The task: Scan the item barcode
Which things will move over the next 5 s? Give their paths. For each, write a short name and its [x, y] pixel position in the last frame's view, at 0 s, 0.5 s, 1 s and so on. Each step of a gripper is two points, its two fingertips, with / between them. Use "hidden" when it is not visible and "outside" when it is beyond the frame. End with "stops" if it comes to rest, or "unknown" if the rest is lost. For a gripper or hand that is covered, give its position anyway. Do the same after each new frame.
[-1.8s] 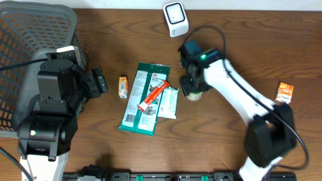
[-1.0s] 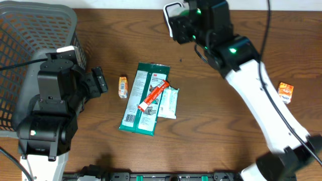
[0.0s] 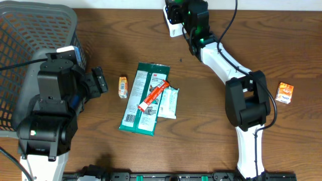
white jar with green lid: [179, 9] [186, 13] hidden [235, 87] [255, 96] [257, 99] [257, 99] [258, 99] [264, 100] [269, 101] [270, 101]
robot's right gripper: outside [178, 12]/[192, 11] [215, 59]/[233, 55] [226, 86]/[242, 85] [247, 94]/[262, 98] [244, 93]/[267, 99] [232, 81]/[257, 84] [228, 90]/[230, 90] [248, 97]/[250, 97] [236, 92]/[249, 94] [223, 88]/[242, 93]

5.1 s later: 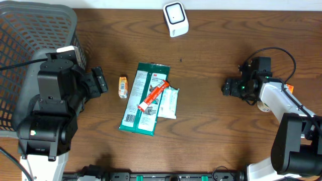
robot's right gripper: [223, 88]/[242, 93] [222, 88]/[242, 93] [222, 88]/[242, 93] [220, 88]/[241, 92] [219, 88]/[240, 92] [208, 85]/[224, 88] [174, 96]/[190, 97] [156, 96]/[170, 95] [137, 84]/[147, 84] [143, 91]/[150, 94] [150, 89]/[159, 95]

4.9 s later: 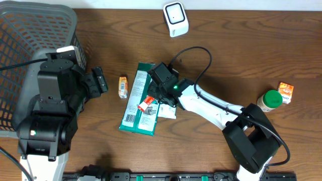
red stick sachet: [153, 96] [153, 96] [154, 96] [161, 87] hidden hidden hidden hidden [222, 91] stops
robot's right gripper: [150, 90]/[158, 95] [150, 91]/[159, 96] [157, 95]/[157, 95] [166, 78]/[166, 78] [184, 82]/[184, 82] [197, 78]/[197, 78] [213, 76]/[213, 76] [224, 80]/[224, 80] [218, 90]/[224, 87] [208, 90]/[222, 85] [223, 88]/[236, 84]

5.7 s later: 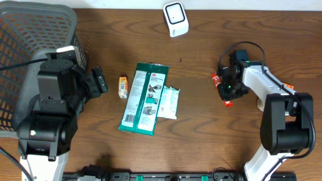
red stick sachet: [222, 90] [214, 85] [213, 85] [212, 88] [210, 90] [217, 73] [211, 53] [199, 46] [187, 47] [181, 45] [178, 25]
robot's right gripper: [222, 98]/[227, 97] [211, 96]/[220, 92] [215, 93]/[215, 93] [213, 94]/[213, 94] [211, 100]/[211, 100] [217, 83]/[217, 83] [210, 55]/[210, 55] [198, 57]/[198, 57] [186, 54]/[186, 54] [184, 54]/[184, 54] [182, 26]/[182, 26]

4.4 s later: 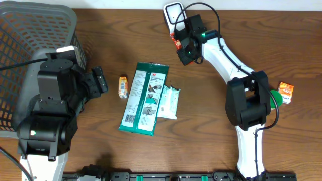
red stick sachet: [182, 49] [179, 29] [176, 16] [176, 28] [189, 31] [240, 31] [275, 56] [278, 71] [274, 76] [272, 79] [272, 79]
robot's right gripper: [184, 56]/[184, 56] [182, 26]/[182, 26] [178, 28]/[178, 28] [180, 36]/[180, 36] [185, 39]/[185, 39] [244, 49]/[244, 49] [271, 71]/[271, 71] [270, 77]/[279, 82] [256, 74]/[277, 86] [222, 69]/[240, 76] [190, 80]/[207, 80]

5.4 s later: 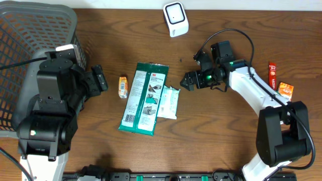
robot's left gripper: [70, 75]/[97, 67] [102, 96]/[124, 89] [120, 104]/[135, 98] [137, 99]/[138, 98] [135, 101]/[138, 100] [135, 103]/[136, 103] [141, 97]/[143, 97] [146, 106]/[148, 105] stops
robot's right gripper: [181, 84]/[199, 81] [181, 84]/[199, 80] [181, 84]/[199, 80] [181, 84]/[199, 80] [181, 84]/[199, 80] [181, 90]/[199, 87] [177, 100]/[195, 97] [174, 101]/[192, 99] [166, 104]/[183, 100] [162, 104]/[175, 100] [159, 105]/[173, 99]

